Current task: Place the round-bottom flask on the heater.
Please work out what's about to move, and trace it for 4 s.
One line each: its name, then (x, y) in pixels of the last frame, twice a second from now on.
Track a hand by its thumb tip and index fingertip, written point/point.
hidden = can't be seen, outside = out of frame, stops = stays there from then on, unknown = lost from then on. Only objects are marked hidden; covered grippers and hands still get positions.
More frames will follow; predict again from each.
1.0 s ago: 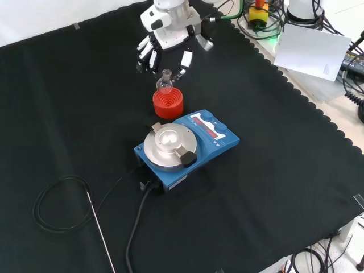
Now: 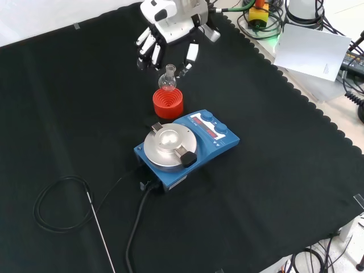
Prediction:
clear round-bottom flask: (168, 79) (175, 93) (172, 99) (174, 118) (173, 127) (169, 131) (168, 133) stops
five-fingered robot hand: (176, 76)/(160, 72) (185, 89)/(167, 86) (183, 94)/(165, 92) (185, 111)/(168, 112) (183, 120)/(167, 122) (179, 123)/(162, 125) (176, 123)/(158, 127) (179, 120)/(155, 126) (181, 118)/(154, 125)

